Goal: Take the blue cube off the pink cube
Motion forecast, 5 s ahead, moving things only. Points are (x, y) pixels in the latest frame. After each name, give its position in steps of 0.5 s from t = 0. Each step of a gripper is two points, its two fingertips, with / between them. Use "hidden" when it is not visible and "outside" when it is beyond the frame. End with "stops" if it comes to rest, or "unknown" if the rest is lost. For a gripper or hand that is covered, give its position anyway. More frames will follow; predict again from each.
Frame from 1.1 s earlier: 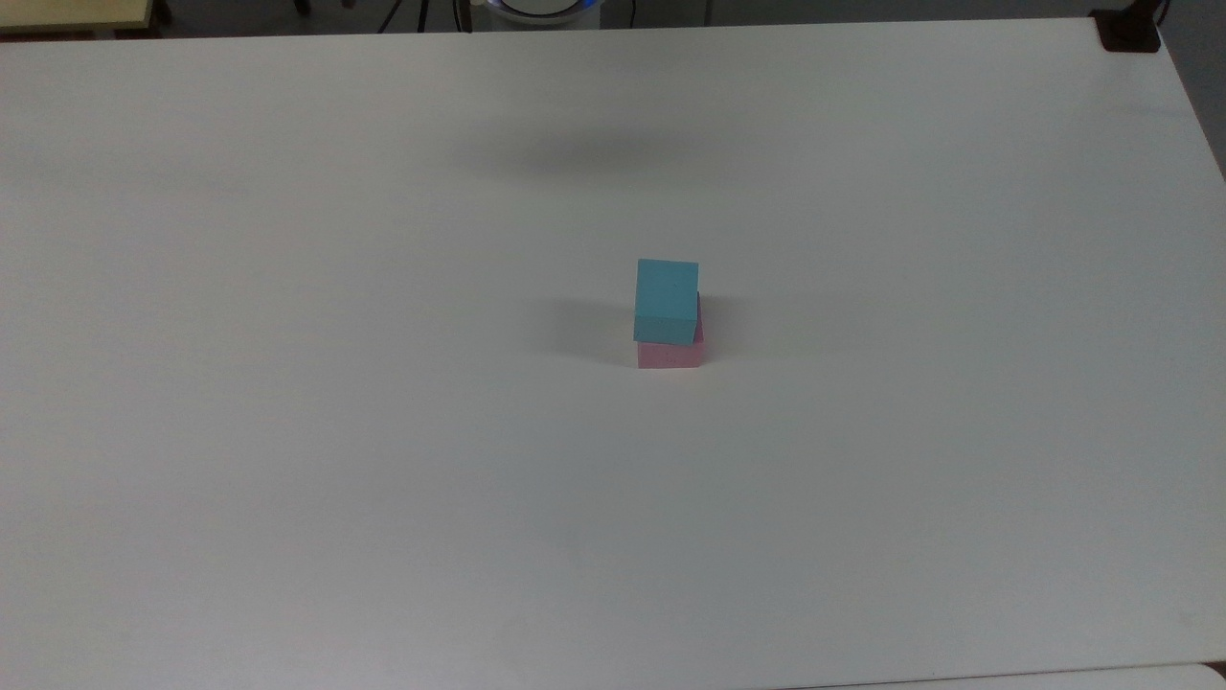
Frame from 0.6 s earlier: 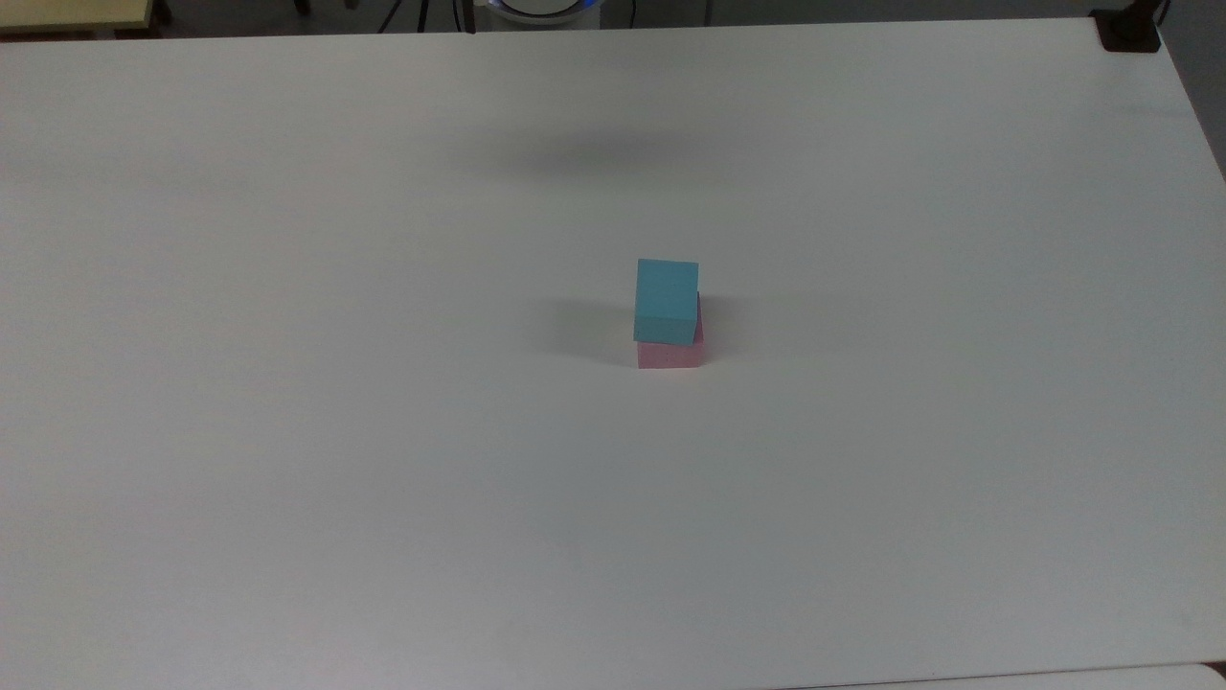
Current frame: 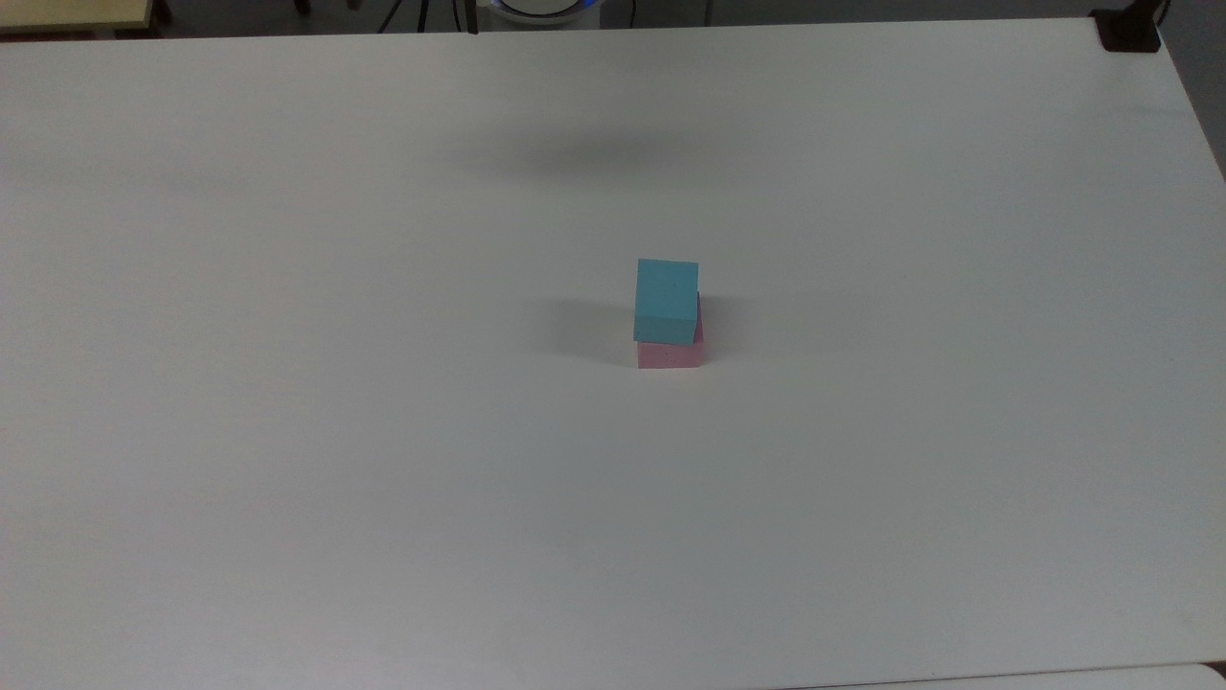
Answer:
blue cube: (667, 303) (667, 303) (667, 303) (667, 303) (667, 303) (667, 303) (622, 280) (538, 237) (393, 204) (366, 248) (369, 262)
black two-finger gripper: outside outside (433, 100)/(552, 102) (545, 202)/(650, 213) (614, 261)/(711, 276) (624, 277)/(713, 292) (584, 267)/(660, 280) (506, 229)/(573, 239) (358, 196)/(425, 206) (331, 238)/(395, 248) (326, 254)/(408, 262)

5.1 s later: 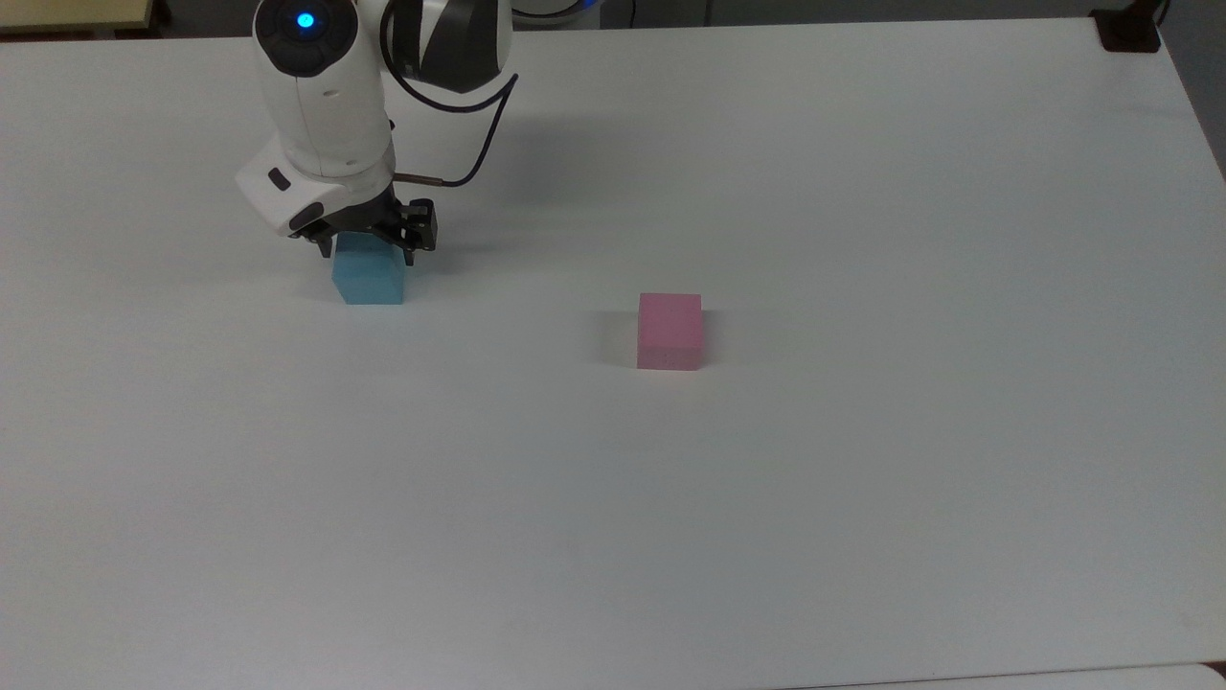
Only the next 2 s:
black two-finger gripper: (326, 257)/(410, 264) (312, 201)/(409, 212) outside outside outside

